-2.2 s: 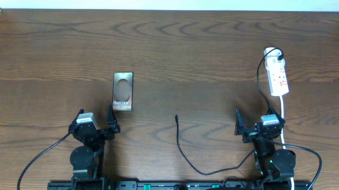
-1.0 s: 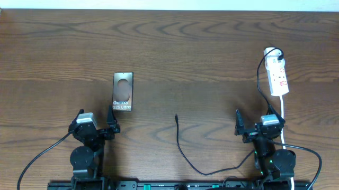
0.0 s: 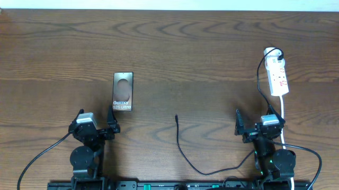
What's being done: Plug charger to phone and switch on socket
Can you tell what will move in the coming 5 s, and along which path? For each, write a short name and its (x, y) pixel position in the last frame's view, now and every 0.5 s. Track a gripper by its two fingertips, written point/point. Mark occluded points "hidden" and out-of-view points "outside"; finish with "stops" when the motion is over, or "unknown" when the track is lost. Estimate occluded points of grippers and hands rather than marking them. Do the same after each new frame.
robot's left gripper: (84, 110)/(111, 107) (84, 110)/(111, 107) (84, 110)/(111, 107) (84, 110)/(111, 107) (84, 110)/(111, 107) (80, 106)/(108, 102) (75, 77)/(105, 73) (90, 82)/(116, 82) (93, 82)/(119, 82) (103, 87)/(127, 88) (109, 87)/(133, 88)

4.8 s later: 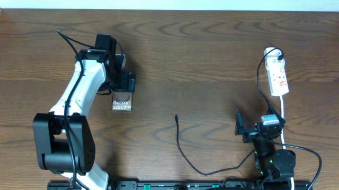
robot's left gripper: (109, 87)/(133, 88) (110, 89)/(133, 90) (113, 95)/(135, 94) (113, 91)/(136, 91) stops

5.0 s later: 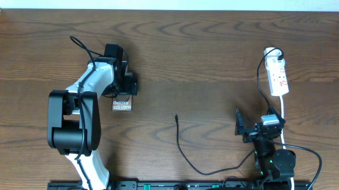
robot's left gripper: (111, 92)/(134, 93) (112, 92)/(134, 92) (112, 91)/(134, 92) (112, 90)/(134, 91) (112, 91)/(134, 92) (113, 91)/(133, 92) (114, 91)/(132, 92) (114, 91)/(132, 92) (114, 91)/(132, 92) (114, 92)/(131, 93) (111, 86)/(130, 87)

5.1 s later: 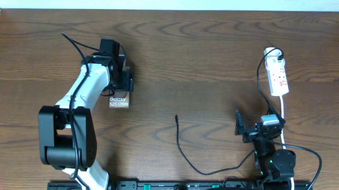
Galaxy smartphone: (120, 87) (143, 85) (161, 70) (166, 66) (164, 65) (161, 64) (160, 63) (160, 63) (160, 63) (160, 61) (156, 57)
robot's left gripper: (111, 86)/(130, 87) (136, 85)/(151, 84) (159, 73)/(166, 63) (164, 74)/(167, 54) (161, 73)/(162, 51) (160, 72)/(161, 50) (160, 72)/(161, 50) (160, 72)/(161, 50) (160, 72)/(161, 50) (160, 69)/(161, 49) (154, 63)/(158, 47)

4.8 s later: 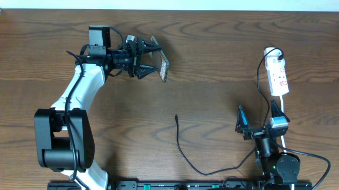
Galaxy smartphone: (159, 59) (150, 54) (148, 53) (150, 57) (161, 63) (173, 69) (179, 72) (184, 74) (188, 75) stops
robot's left gripper: (157, 65)/(160, 48) (147, 61)/(151, 45) (144, 60)/(149, 44) (144, 62)/(149, 45) (159, 70)/(167, 54) (168, 76)/(178, 61) (171, 78)/(180, 62) (175, 79)/(184, 63) (183, 83)/(192, 67) stops
robot's right gripper: (240, 106)/(270, 101) (239, 99)/(269, 88) (214, 69)/(229, 60) (198, 69)/(208, 68) (184, 77)/(196, 75) (179, 80)/(195, 79) (181, 79)/(197, 77) (181, 79)/(196, 77) (181, 79)/(194, 78) (183, 80)/(194, 79) (185, 80)/(193, 79)

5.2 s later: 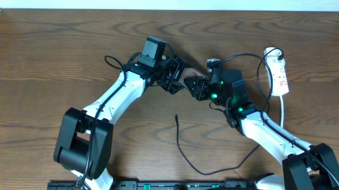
Galaxy smartphone: (190, 77) (190, 77) (190, 77) (194, 78) (212, 72) (205, 68) (190, 65) (188, 62) (184, 61) stops
robot's left gripper: (185, 85)/(193, 67) (185, 85)/(193, 67) (185, 85)/(193, 67) (186, 87)/(197, 66) (185, 83)/(196, 63) (173, 67)/(181, 48) (169, 59)/(177, 40) (173, 59)/(182, 41) (174, 55)/(181, 39) (176, 49)/(179, 43) (179, 47)/(179, 46)
robot's right gripper: (185, 80)/(192, 79) (187, 80)/(190, 80) (189, 80)/(190, 80) (194, 81)/(194, 81) (213, 72)/(213, 72) (205, 68)/(205, 68) (189, 66)/(189, 67) (186, 62)/(186, 62) (182, 61)/(182, 61) stops

